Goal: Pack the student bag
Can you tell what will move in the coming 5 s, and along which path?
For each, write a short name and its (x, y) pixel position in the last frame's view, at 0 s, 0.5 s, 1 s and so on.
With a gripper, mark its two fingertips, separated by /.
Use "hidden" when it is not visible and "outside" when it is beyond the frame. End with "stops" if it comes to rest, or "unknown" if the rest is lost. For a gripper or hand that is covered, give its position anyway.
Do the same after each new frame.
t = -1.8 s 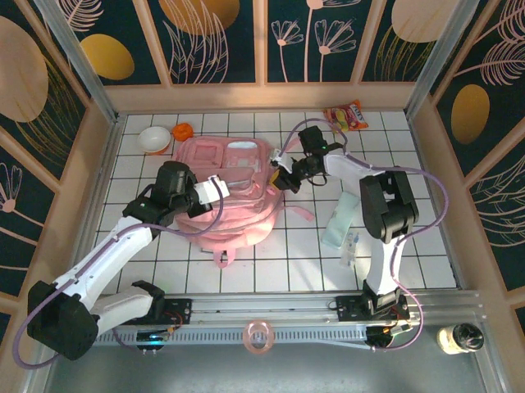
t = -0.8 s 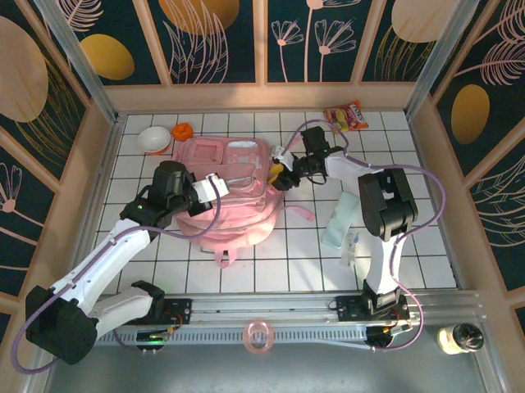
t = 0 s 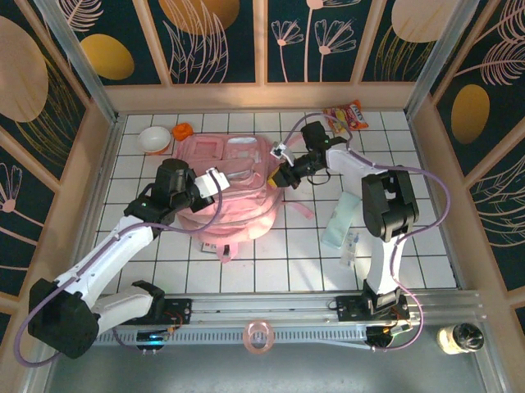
pink backpack: (230, 188) (227, 184) (240, 181) (253, 175) (260, 169) (259, 164) (259, 159) (261, 158) (255, 169) (256, 173) (256, 176)
mint green pencil case: (340, 219) (340, 219) (340, 219) (340, 219) (340, 219) (340, 219) (340, 219) (340, 219) (340, 219) (340, 219) (335, 208)
robot's left gripper: (213, 181)/(213, 181) (212, 178)/(212, 178) (234, 177)/(234, 177) (257, 166)/(257, 166) (264, 146)/(264, 146) (264, 131)/(264, 131) (255, 128)/(255, 128) (239, 124)/(239, 124) (242, 136)/(242, 136) (242, 140)/(242, 140) (241, 143)/(241, 143)
robot's right gripper: (269, 183)/(269, 183) (268, 184)/(268, 184) (267, 188)/(267, 188) (265, 189)/(265, 189) (260, 188)/(260, 188) (247, 186)/(247, 186) (225, 178)/(230, 181) (254, 189)/(272, 197) (323, 210)/(343, 223) (331, 207)/(355, 218) (333, 202)/(348, 209)

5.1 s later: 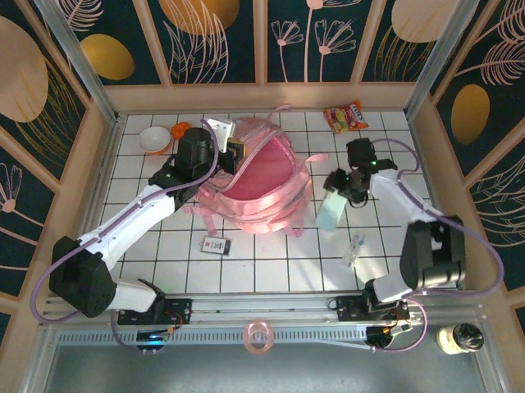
pink backpack: (256, 176) (258, 179) (261, 182) (261, 185) (261, 185) (261, 185) (261, 185) (261, 187) (261, 188) (269, 186) (271, 185)
mint green pencil case: (333, 205) (296, 189) (259, 174) hidden hidden hidden hidden hidden hidden hidden hidden
clear plastic stationery case: (354, 250) (354, 250) (354, 250) (354, 250) (354, 250) (338, 235) (286, 184) (250, 194) hidden hidden hidden
small white and black box: (216, 246) (217, 248) (217, 251) (217, 251) (217, 251) (217, 251) (217, 251) (217, 251) (217, 251) (217, 256) (217, 257)
robot's left gripper: (241, 144)/(241, 144) (245, 150)/(245, 150) (246, 152)/(246, 152) (243, 152)/(243, 152) (243, 152)/(243, 152) (243, 152)/(243, 152) (243, 153)/(243, 153) (247, 155)/(247, 155) (252, 159)/(259, 164) (228, 165)/(238, 190) (241, 188)/(242, 209)
robot's right gripper: (329, 189)/(344, 196) (284, 163)/(295, 175) (267, 149)/(279, 171) (329, 191)/(344, 213) (349, 243)/(363, 260) (342, 229)/(350, 237) (284, 172)/(296, 187) (282, 157)/(292, 175) (271, 160)/(271, 160) (291, 160)/(291, 161) (318, 159)/(323, 169)

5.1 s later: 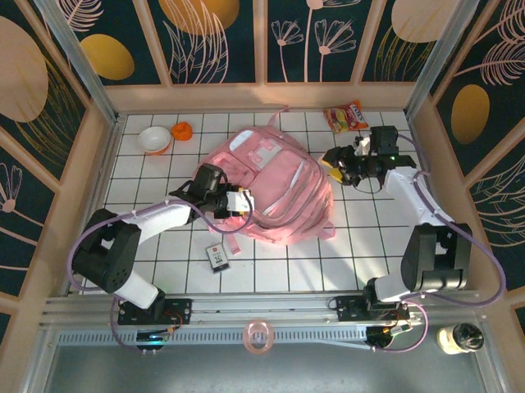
pink backpack: (271, 185) (274, 185) (280, 182) (284, 179) (287, 177) (290, 175) (290, 174) (287, 175) (281, 176) stops
robot's left gripper: (242, 195)/(242, 207) (246, 195)/(246, 195) (259, 191)/(259, 191) (262, 189)/(262, 189) (262, 187)/(262, 187) (264, 184)/(265, 186) (271, 188)/(277, 207) (273, 192)/(273, 193) (270, 193)/(270, 193) (254, 194)/(254, 194) (224, 182)/(238, 187)
robot's right gripper: (322, 161)/(329, 172) (295, 188)/(306, 195) (278, 218)/(290, 224) (279, 217)/(292, 223) (284, 206)/(291, 208) (302, 206)/(304, 206) (301, 205)/(301, 205) (300, 199)/(303, 200) (300, 196)/(300, 196) (307, 199)/(307, 199) (297, 211)/(298, 211)

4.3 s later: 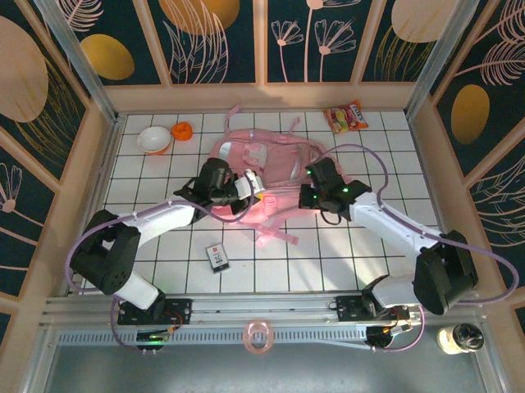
pink backpack: (276, 176) (277, 176) (279, 177) (281, 177) (279, 177) (276, 177) (272, 178) (268, 179) (265, 181) (263, 182) (261, 182)
robot's left gripper: (260, 192)/(260, 193) (243, 184)/(251, 196) (214, 218)/(228, 213) (218, 172)/(230, 161) (235, 205)/(245, 194) (253, 200)/(253, 200) (239, 190)/(239, 190) (208, 182)/(212, 179) (210, 167)/(225, 178) (244, 188)/(248, 209) (246, 194)/(246, 195)
robot's right gripper: (307, 197)/(307, 197) (301, 206)/(302, 206) (283, 220)/(283, 220) (259, 218)/(259, 218) (256, 219)/(257, 219) (259, 220)/(260, 220) (286, 209)/(286, 209) (259, 216)/(259, 216) (258, 213)/(258, 213) (257, 213)/(257, 213) (281, 206)/(282, 206)

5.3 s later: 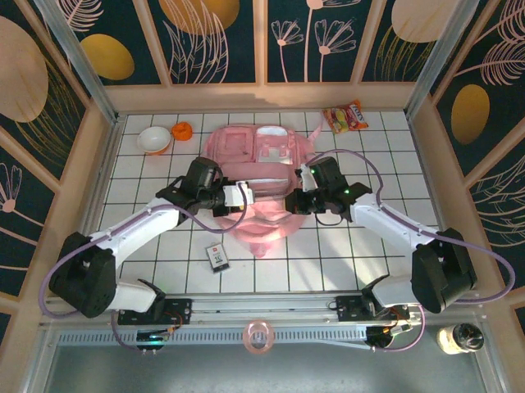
pink backpack: (258, 182) (257, 182) (255, 184) (251, 190) (252, 196) (252, 196) (252, 196) (247, 188) (244, 183) (244, 183) (240, 182)
small white and black box: (217, 257) (217, 257) (217, 257) (215, 259) (211, 264) (211, 264) (211, 264) (207, 253) (203, 249) stops
robot's left gripper: (243, 191)/(245, 203) (268, 188)/(269, 204) (266, 197)/(266, 197) (251, 211)/(251, 211) (234, 186)/(240, 208) (228, 194)/(231, 219) (261, 202)/(261, 233) (250, 219)/(250, 223) (240, 197)/(240, 197) stops
robot's right gripper: (285, 205)/(285, 205) (282, 207)/(282, 207) (297, 197)/(297, 197) (314, 175)/(314, 175) (309, 175)/(316, 174) (309, 172)/(318, 170) (316, 170)/(327, 167) (317, 177)/(328, 174) (297, 194)/(306, 187) (269, 207)/(276, 196) (265, 198)/(265, 197)

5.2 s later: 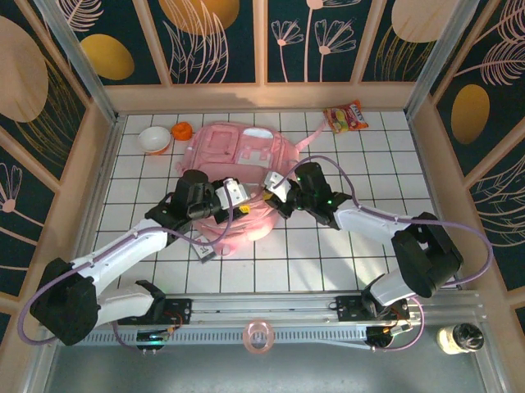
pink backpack: (238, 182) (236, 180) (234, 181) (232, 184) (230, 186) (230, 187) (230, 191) (233, 194) (233, 194) (233, 194) (231, 188)
robot's left gripper: (240, 187)/(248, 205) (241, 188)/(249, 216) (242, 194)/(242, 195) (236, 198)/(236, 198) (236, 197)/(236, 197) (237, 198)/(237, 198) (237, 199)/(237, 200) (215, 180)/(226, 204) (213, 188)/(219, 215) (211, 195)/(216, 222) (215, 204)/(215, 204)
robot's right gripper: (264, 197)/(264, 197) (265, 190)/(266, 187) (289, 181)/(297, 175) (273, 189)/(280, 184) (272, 194)/(273, 193) (279, 181)/(279, 181) (276, 177)/(279, 176) (285, 182)/(293, 177) (277, 190)/(285, 184) (274, 191)/(282, 184) (272, 195)/(279, 187)

